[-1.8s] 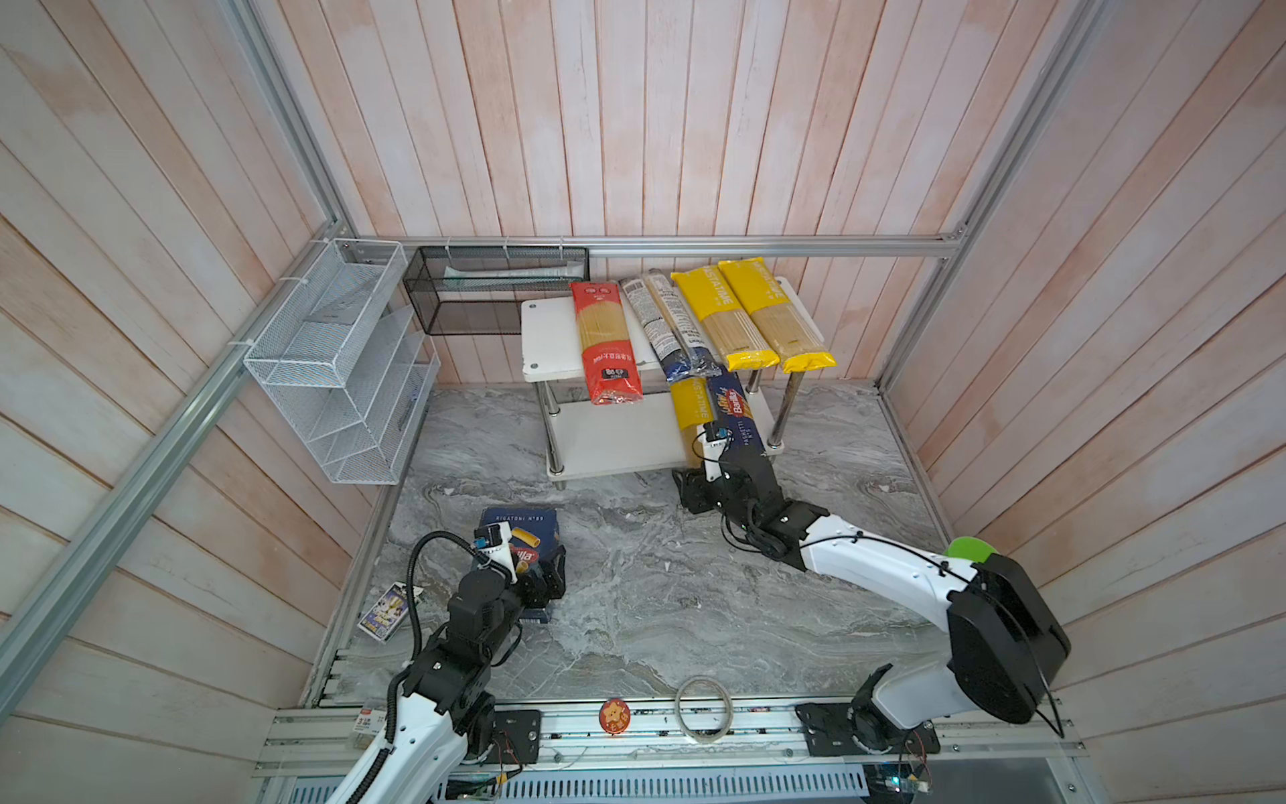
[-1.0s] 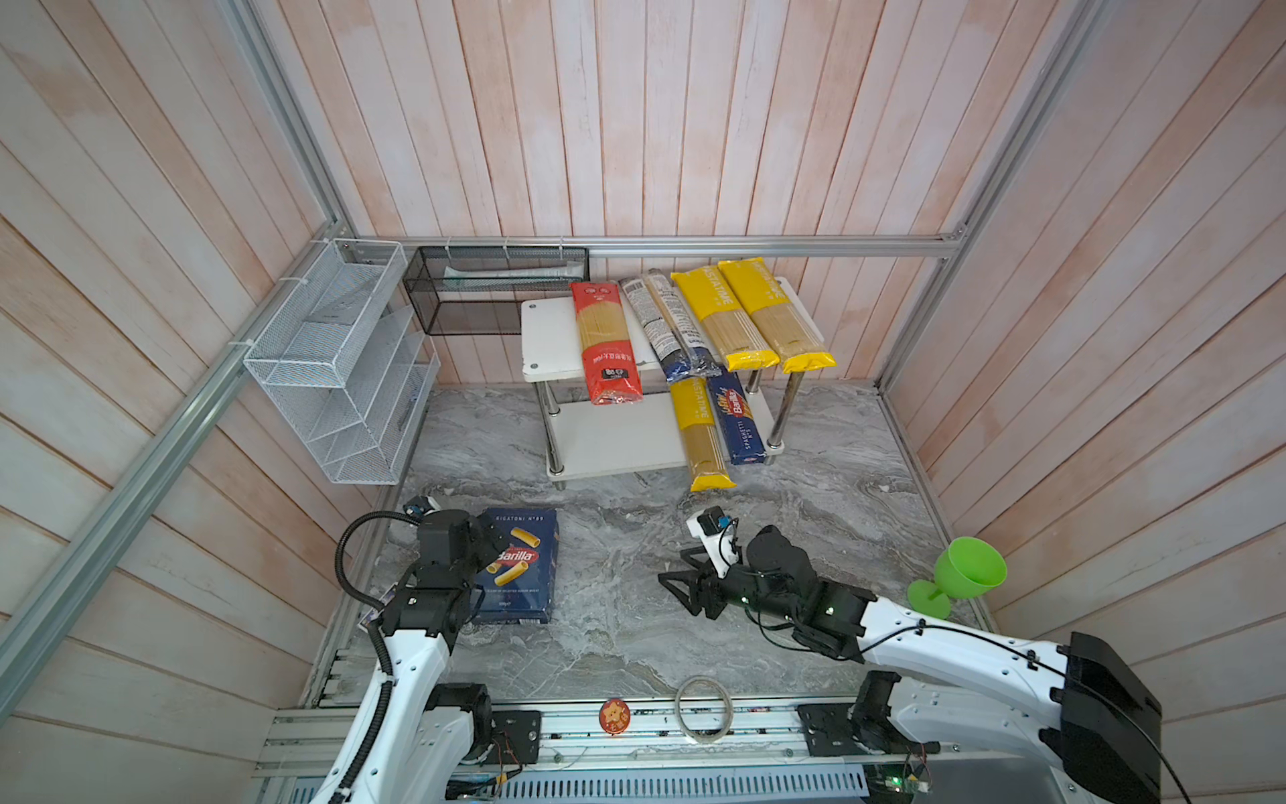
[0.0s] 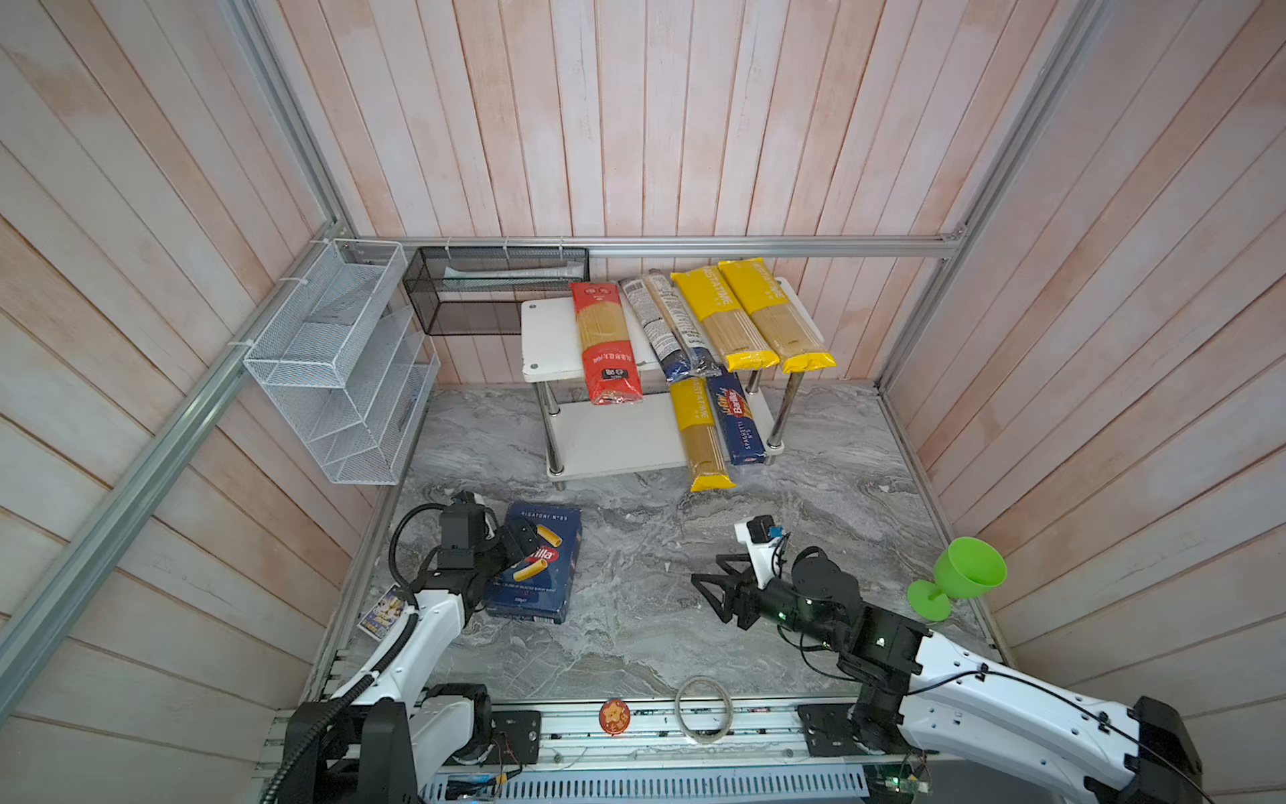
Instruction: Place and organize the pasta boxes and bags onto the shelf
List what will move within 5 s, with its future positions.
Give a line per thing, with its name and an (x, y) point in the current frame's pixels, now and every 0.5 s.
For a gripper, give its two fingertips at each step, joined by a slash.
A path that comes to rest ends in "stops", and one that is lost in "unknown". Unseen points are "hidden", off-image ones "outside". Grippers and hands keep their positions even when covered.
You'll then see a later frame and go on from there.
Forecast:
wide blue Barilla pasta box: (533, 561) (573, 566) (597, 569) (597, 569) (597, 569) (597, 569) (598, 568) (603, 562) (617, 540) (626, 518) (631, 492)
robot's left gripper: (494, 551)/(535, 527) (554, 522)/(595, 513) (572, 508)/(617, 505) (528, 574)/(573, 556) (533, 597)/(576, 574) (550, 594)/(592, 576) (553, 595)/(596, 580) (559, 593)/(605, 584) (572, 578)/(620, 571) (577, 544)/(627, 540) (577, 500)/(626, 495)
robot's right gripper: (694, 576)/(716, 560) (694, 585)/(718, 572) (691, 585)/(715, 573) (660, 548)/(684, 534) (636, 550)/(657, 539) (627, 549)/(648, 538) (624, 550)/(642, 540) (627, 553)/(644, 545) (635, 529)/(653, 521) (644, 514)/(665, 507) (648, 492)/(669, 487)

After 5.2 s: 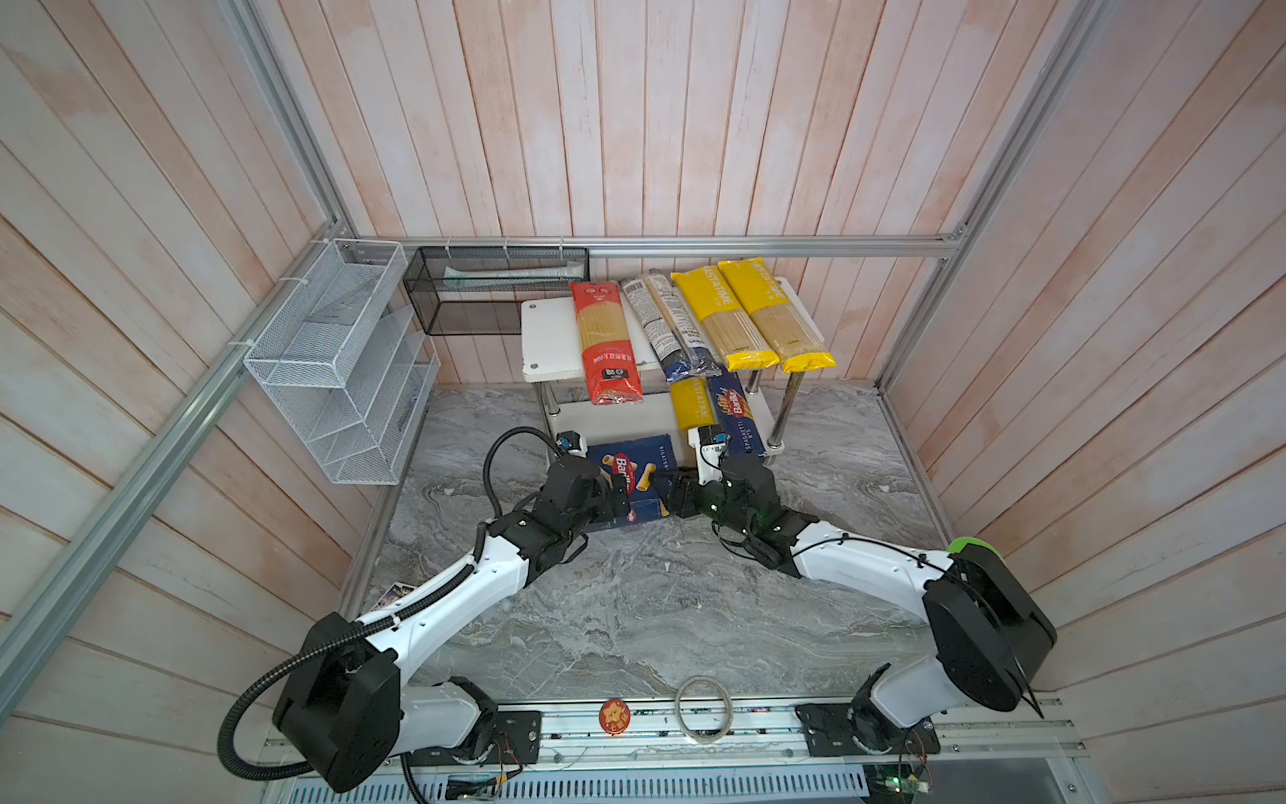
wide blue Barilla pasta box: (633, 482) (633, 464) (633, 446) (633, 440) (633, 440) (631, 440) (628, 440) (625, 440) stops
robot's left gripper: (578, 488)/(627, 482) (580, 467)/(627, 461) (582, 447)/(628, 441) (585, 443)/(629, 437) (582, 443)/(627, 438) (567, 437)/(614, 433) (563, 462)/(611, 456) (539, 489)/(589, 480) (521, 523)/(570, 510) (507, 508)/(558, 498) (457, 495)/(509, 485)
robot's right gripper: (648, 477)/(669, 473) (648, 460)/(668, 457) (649, 443)/(668, 441) (649, 434)/(667, 434) (650, 433)/(670, 433) (651, 424)/(673, 423) (659, 448)/(681, 445) (625, 480)/(645, 474) (591, 472)/(610, 466) (596, 468)/(618, 460) (764, 449)/(804, 448)

